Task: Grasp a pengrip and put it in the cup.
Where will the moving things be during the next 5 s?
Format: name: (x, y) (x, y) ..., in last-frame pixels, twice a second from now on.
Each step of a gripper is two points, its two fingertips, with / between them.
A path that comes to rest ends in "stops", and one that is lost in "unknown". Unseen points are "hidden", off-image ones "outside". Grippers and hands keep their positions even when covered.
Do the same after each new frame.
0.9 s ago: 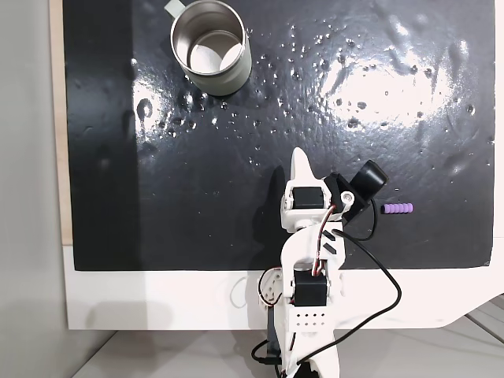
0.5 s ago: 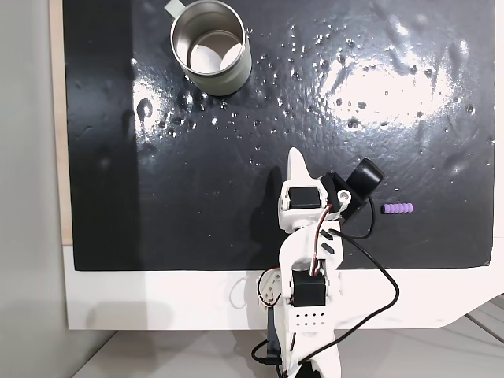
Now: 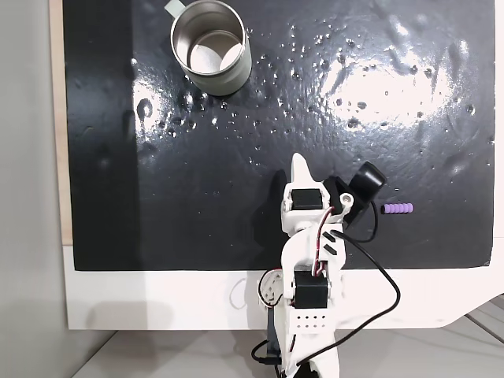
purple pen grip: (397, 209) hidden hidden (397, 209) (397, 210) (398, 214) (399, 218) (406, 219) (430, 190) (388, 136) hidden
gripper: (304, 153)/(304, 153) (351, 160)/(351, 160) (407, 183)/(407, 183) (421, 197)/(419, 205) (414, 210)/(416, 248) (399, 218)/(402, 253) (394, 219)/(395, 237) (402, 215)/(402, 216) (429, 184)/(429, 185) (391, 127)/(391, 128) (276, 71)/(276, 73)

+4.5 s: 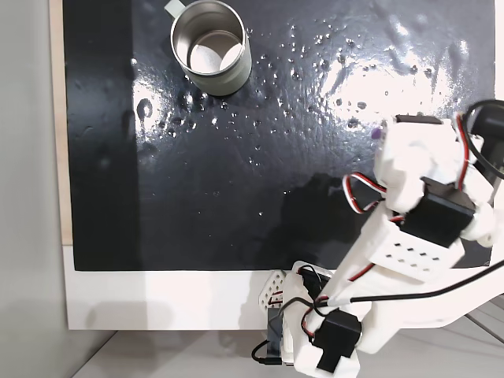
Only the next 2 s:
gripper: (391, 127)/(391, 128) (276, 71)/(276, 73) (234, 22)/(234, 23) (204, 27)/(205, 29) (192, 32)/(216, 79)

